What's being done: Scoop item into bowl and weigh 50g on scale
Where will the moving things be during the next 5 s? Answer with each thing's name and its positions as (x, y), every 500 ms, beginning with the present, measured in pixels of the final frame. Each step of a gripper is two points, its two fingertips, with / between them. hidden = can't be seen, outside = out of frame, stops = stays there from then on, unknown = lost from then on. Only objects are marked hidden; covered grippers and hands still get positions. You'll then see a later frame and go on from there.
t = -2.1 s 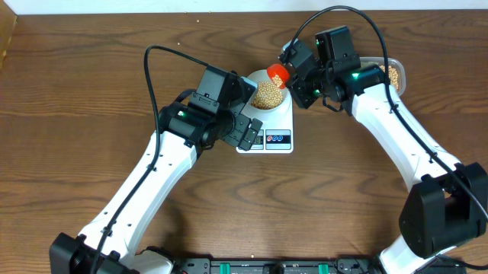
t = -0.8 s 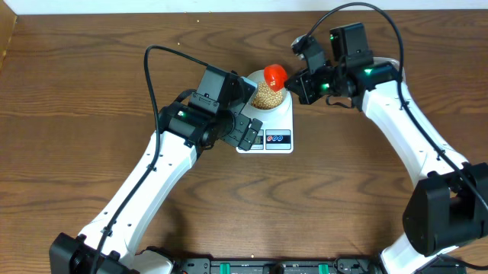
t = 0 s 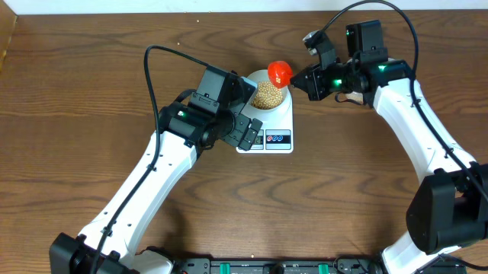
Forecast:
red scoop: (282, 75) (317, 68) (353, 61) (355, 58) (348, 55) (319, 63) (280, 79) (272, 85) (269, 91) stops
robot's right gripper: (292, 81)/(292, 81) (292, 81)/(292, 81) (352, 69)/(352, 69) (400, 71)/(400, 71) (390, 73)/(390, 73) (309, 72)/(309, 72) (286, 85)/(286, 85) (277, 95)/(277, 95) (274, 98)/(274, 98) (269, 101)/(269, 101) (279, 96)/(279, 96)

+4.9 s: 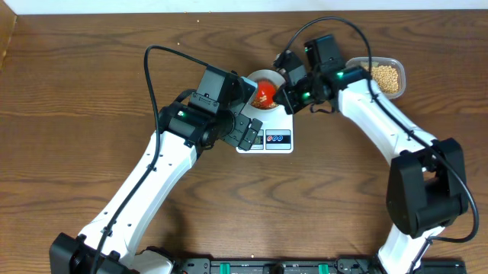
red scoop: (268, 93) (273, 87) (278, 81) (281, 76) (297, 70) (331, 63) (380, 56) (394, 62) hidden (296, 65) (276, 84)
robot's right gripper: (275, 98)/(275, 98) (286, 91)/(286, 91) (287, 90)/(287, 90) (291, 81)/(291, 81) (305, 75)/(305, 75) (316, 72)/(316, 72) (401, 66)/(401, 66) (393, 75)/(393, 75) (371, 71)/(371, 71) (301, 74)/(301, 74) (283, 92)/(283, 92)

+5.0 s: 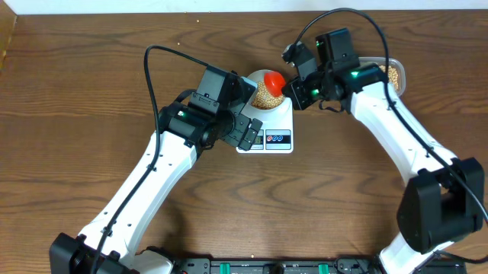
red scoop: (276, 84) (272, 89) (272, 90) (269, 92) (268, 93) (267, 93) (264, 96) (267, 90) stops
robot's right gripper: (283, 92)/(283, 92) (279, 96)/(279, 96) (279, 96)/(279, 96) (275, 99)/(275, 99) (275, 100)/(275, 100) (274, 100)/(274, 100) (270, 102)/(270, 102) (273, 97)/(273, 97) (281, 91)/(281, 91) (272, 99)/(272, 99) (269, 102)/(269, 102)

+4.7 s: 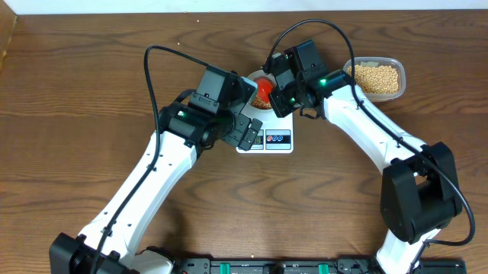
red scoop: (265, 91) (267, 89) (269, 88) (271, 87) (271, 87) (271, 87) (276, 85) stops
robot's right gripper: (272, 100)/(272, 100) (267, 103)/(267, 103) (276, 97)/(276, 97) (280, 93)/(280, 93) (280, 93)/(280, 93) (280, 93)/(280, 93) (285, 94)/(285, 94) stops

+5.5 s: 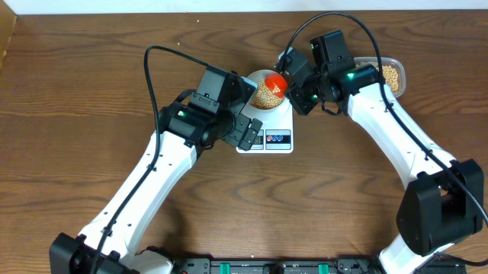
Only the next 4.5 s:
red scoop: (278, 85) (278, 86) (276, 86) (273, 88) (271, 86) (274, 82) (275, 81) (275, 83) (288, 67) (290, 65)
robot's right gripper: (286, 94)/(286, 94) (285, 95)/(285, 95) (285, 95)/(285, 95) (281, 97)/(281, 97) (277, 96)/(277, 96) (281, 90)/(281, 90) (282, 90)/(282, 90) (280, 91)/(280, 91) (288, 83)/(288, 83) (302, 74)/(302, 74)

